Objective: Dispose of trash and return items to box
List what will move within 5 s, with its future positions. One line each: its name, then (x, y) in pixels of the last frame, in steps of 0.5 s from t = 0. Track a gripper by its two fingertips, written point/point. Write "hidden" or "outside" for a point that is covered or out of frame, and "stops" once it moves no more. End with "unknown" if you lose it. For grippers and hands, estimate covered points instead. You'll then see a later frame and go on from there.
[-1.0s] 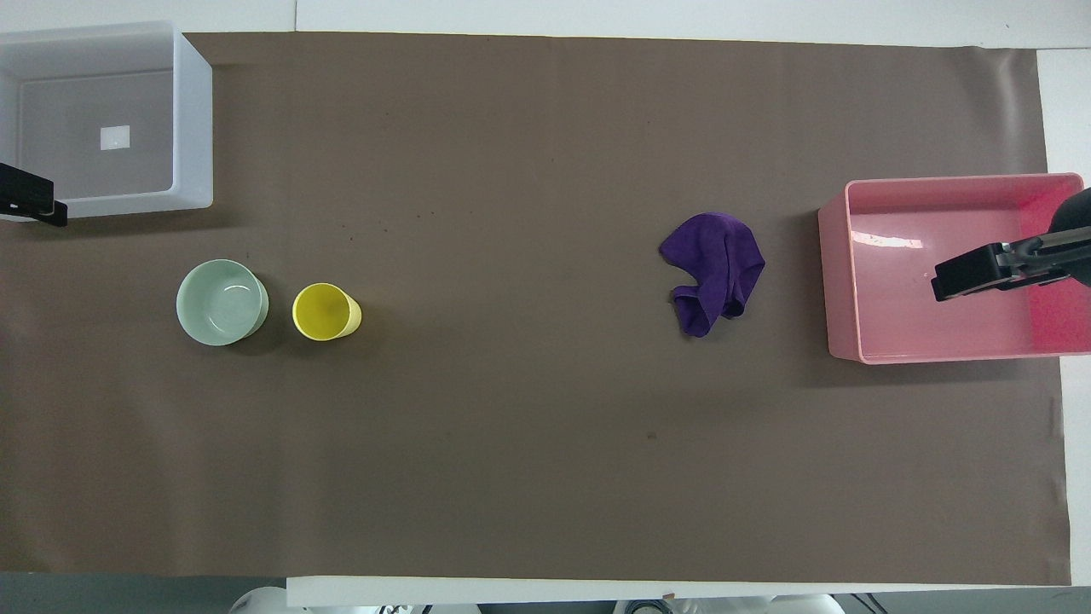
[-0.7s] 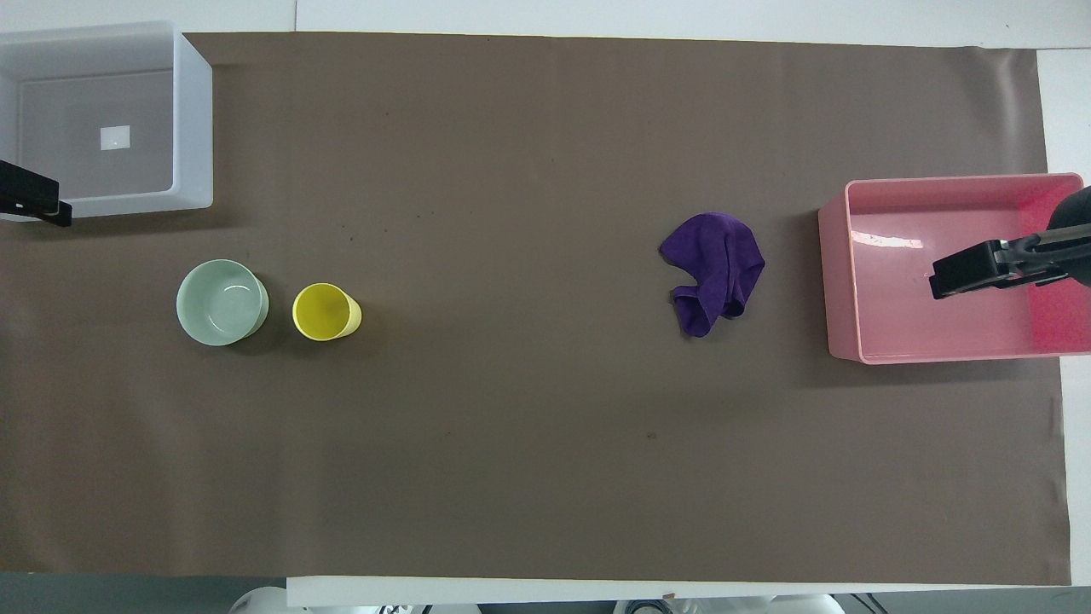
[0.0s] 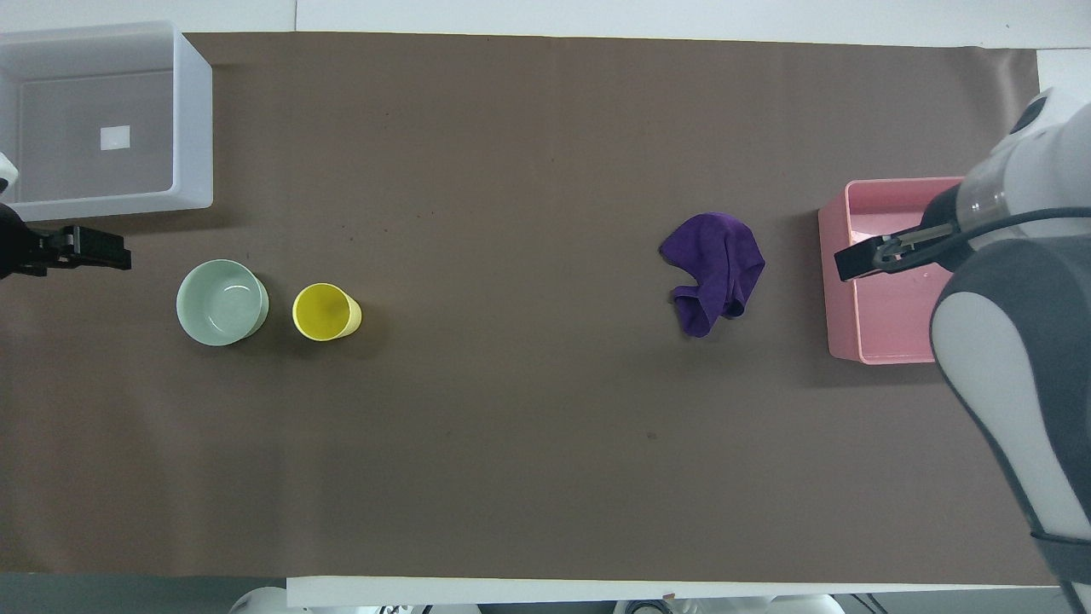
pale green bowl: (222, 302) (222, 302) (230, 307) (127, 215) (103, 132) (123, 116) (131, 121) stops
yellow cup: (326, 312) (326, 312) (326, 312) (326, 312) (326, 312) (326, 312) (326, 312) (326, 312) (326, 312) (278, 276) (166, 192)
purple cloth: (713, 271) (713, 271) (713, 271) (714, 271) (738, 259) (852, 270) (937, 282) (930, 279) (913, 283) stops
robot's left gripper: (124, 261)/(46, 269) (214, 326)/(153, 336) (224, 331)/(207, 334) (121, 260)/(117, 261) (53, 136)/(51, 137) (98, 133)/(92, 136) (89, 110)/(38, 133) (178, 218)/(104, 233) (323, 311)/(261, 322) (306, 311)/(290, 315) (224, 247)/(222, 247)
robot's right gripper: (923, 252)/(843, 269) (819, 227)/(755, 243) (752, 242)/(699, 255) (729, 260)/(717, 262) (745, 251)/(738, 253) (861, 259)/(854, 260) (974, 274)/(967, 276) (943, 270)/(936, 272) (954, 262)/(921, 272) (986, 241)/(917, 259) (973, 269)/(891, 285)

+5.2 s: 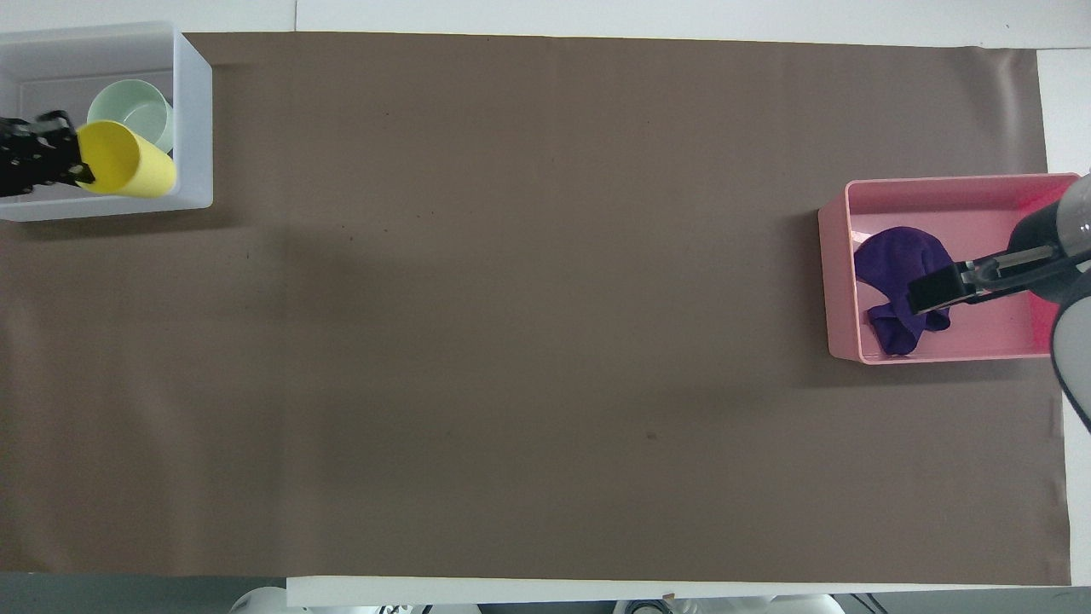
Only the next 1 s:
yellow cup: (123, 160) (82, 111) (119, 113)
robot's left gripper: (80, 174)/(78, 175) (51, 124)/(50, 125) (93, 110)/(77, 122)
robot's right gripper: (1004, 287)/(917, 303) (1025, 306)/(936, 322) (1027, 303)/(937, 318)

